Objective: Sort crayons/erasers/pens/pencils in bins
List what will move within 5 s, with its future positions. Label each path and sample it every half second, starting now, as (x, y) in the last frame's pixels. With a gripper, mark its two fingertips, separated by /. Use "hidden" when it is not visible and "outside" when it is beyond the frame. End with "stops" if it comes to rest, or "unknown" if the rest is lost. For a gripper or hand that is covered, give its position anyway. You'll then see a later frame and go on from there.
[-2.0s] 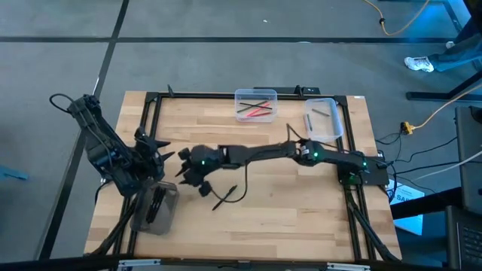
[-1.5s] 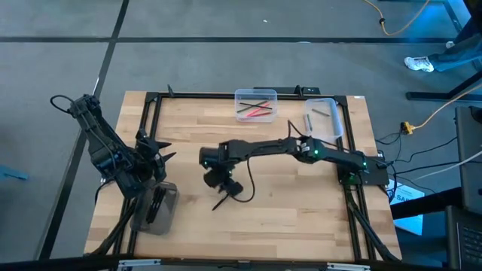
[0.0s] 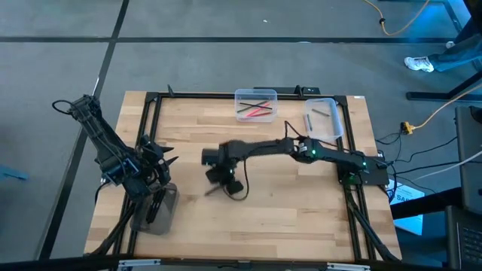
black pen: (218, 187) (209, 180) (201, 172) (192, 164) (195, 168) (195, 167) (186, 179) (175, 195) (163, 211) stops
robot's left gripper: (174, 149)/(178, 156) (176, 150)/(180, 157) (183, 158)/(186, 165) (188, 157)/(192, 165) (195, 159)/(198, 168) (199, 162)/(200, 166) (181, 171)/(181, 172) (156, 203)/(156, 204) (155, 203)/(158, 209) (185, 170)/(185, 177) (200, 149)/(200, 153)
robot's right gripper: (223, 188)/(222, 187) (219, 166)/(218, 165) (200, 174)/(199, 173) (195, 164)/(195, 161) (195, 166)/(194, 163) (194, 166)/(194, 163) (194, 164)/(193, 156) (194, 163)/(193, 155) (196, 162)/(196, 154) (229, 145)/(229, 141) (280, 157)/(280, 157)

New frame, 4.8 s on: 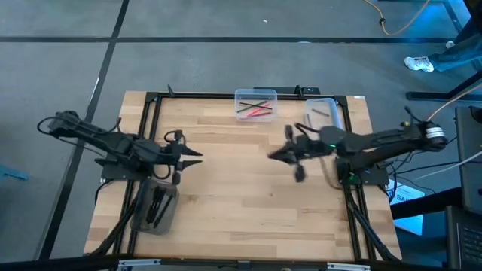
robot's left gripper: (203, 156)/(202, 161) (193, 147)/(193, 149) (186, 146)/(186, 147) (188, 147)/(188, 147) (191, 150)/(191, 151) stops
robot's right gripper: (264, 155)/(264, 154) (290, 158)/(290, 158) (297, 161)/(297, 161) (306, 160)/(306, 160) (305, 163)/(305, 163) (304, 162)/(304, 162) (303, 155)/(302, 155) stops

